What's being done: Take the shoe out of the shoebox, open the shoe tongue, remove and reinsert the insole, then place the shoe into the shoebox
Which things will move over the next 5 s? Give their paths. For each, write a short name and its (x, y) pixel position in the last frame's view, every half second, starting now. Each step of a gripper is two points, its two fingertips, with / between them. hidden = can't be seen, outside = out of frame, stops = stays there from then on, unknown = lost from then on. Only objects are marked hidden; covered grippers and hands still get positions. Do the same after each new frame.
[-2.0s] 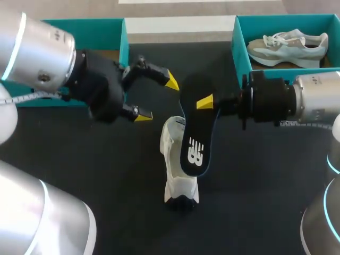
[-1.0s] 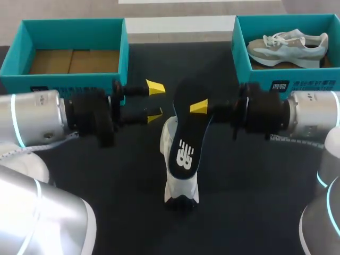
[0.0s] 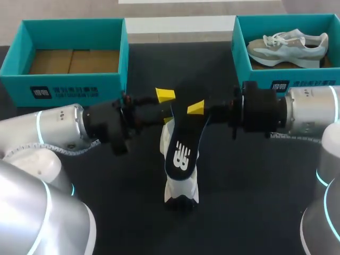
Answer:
black insole with white logo: (186, 129) (185, 131) (183, 133) (180, 135) (177, 137) (165, 141) (158, 143) (157, 144) (158, 144) (151, 164) (147, 184)
robot's left gripper: (174, 98)/(178, 113) (180, 99)/(182, 111) (187, 102)/(188, 112) (189, 109)/(189, 112) (185, 110)/(185, 112) (177, 125)/(177, 128) (169, 127)/(169, 130) (169, 128)/(169, 130) (169, 128)/(169, 130) (169, 147)/(169, 149) (164, 170)/(164, 172)
robot's right gripper: (187, 114)/(187, 116) (185, 118)/(185, 119) (182, 118)/(183, 119) (181, 118)/(181, 120) (184, 112)/(186, 123) (200, 101)/(205, 118) (204, 101)/(212, 115) (198, 125)/(208, 123) (202, 141)/(204, 122) (205, 144)/(205, 115) (208, 156)/(207, 126)

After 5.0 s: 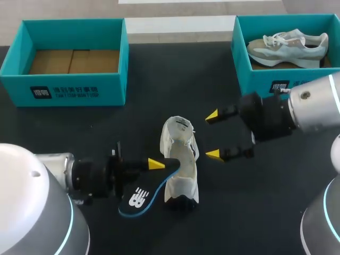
black insole with white logo: (147, 184) (149, 182) (149, 181) (150, 182) (151, 179) (155, 176) (163, 176) (172, 181) (176, 180) (178, 178) (178, 176)
robot's left gripper: (164, 170)/(164, 172) (167, 168)/(167, 170) (166, 168)/(167, 170) (167, 168)/(167, 171) (166, 164)/(166, 167) (170, 164)/(170, 166) (176, 166)/(176, 168) (183, 171)/(183, 173) (186, 172)/(186, 174) (186, 170)/(186, 172) (183, 169)/(183, 171)
robot's right gripper: (208, 156)/(207, 126) (211, 162)/(209, 131) (207, 169)/(205, 140) (200, 169)/(198, 140) (200, 171)/(198, 142) (200, 173)/(197, 145) stops

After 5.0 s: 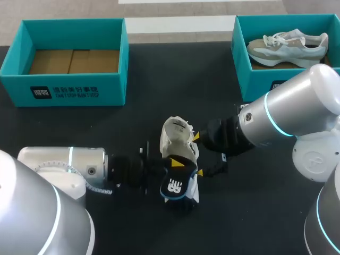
black insole with white logo: (178, 176) (182, 174) (184, 170) (182, 172) (180, 169) (183, 162) (182, 163) (181, 161) (180, 158) stops
robot's left gripper: (183, 169)/(183, 171) (184, 164)/(184, 166) (185, 156)/(184, 166) (182, 168)/(182, 175) (179, 172)/(179, 174) (182, 167)/(182, 169) (181, 159)/(182, 172) (178, 172)/(178, 174) (179, 164)/(179, 169) (180, 165)/(180, 175) (180, 170)/(180, 171)

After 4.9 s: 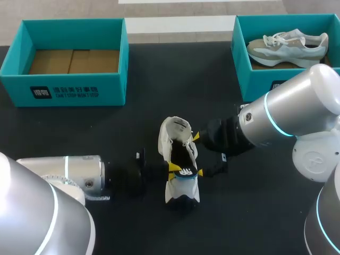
robot's left gripper: (180, 172)/(180, 173) (181, 165)/(181, 170) (180, 169)/(180, 173) (179, 169)/(179, 170) (175, 157)/(174, 173) (170, 149)/(165, 175) (168, 143)/(154, 172) (171, 140)/(150, 166) (172, 140)/(151, 165) (171, 145)/(148, 169) (173, 134)/(147, 148)
robot's right gripper: (198, 174)/(195, 146) (198, 174)/(195, 146) (198, 174)/(195, 146) (198, 174)/(195, 146) (198, 174)/(195, 146) (198, 174)/(195, 146) (198, 174)/(195, 146) (208, 170)/(206, 143) (235, 149)/(232, 122) (250, 136)/(245, 107) (258, 131)/(252, 102)

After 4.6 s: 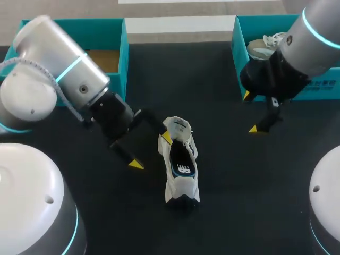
robot's left gripper: (169, 146)/(145, 169) (176, 132)/(153, 143) (177, 142)/(175, 142) (177, 149)/(176, 149) (177, 151)/(177, 151) (179, 159)/(178, 159) (178, 170)/(177, 170) (184, 170)/(184, 171) (185, 179)/(185, 179) (182, 169)/(181, 169) (181, 177)/(180, 177)
robot's right gripper: (253, 133)/(247, 105) (258, 131)/(253, 102) stops

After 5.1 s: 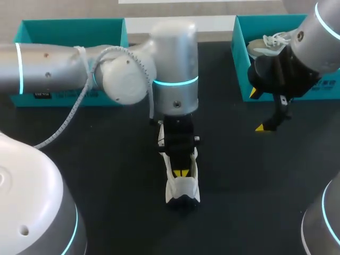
robot's left gripper: (181, 179)/(181, 179) (182, 185)/(182, 185) (183, 186)/(183, 187) (182, 179)/(182, 179) (181, 166)/(180, 166) (180, 156)/(175, 157) (190, 153)/(163, 154) (189, 153)/(160, 154) (192, 141)/(163, 141) (187, 122)/(158, 122) (178, 128)/(169, 128)

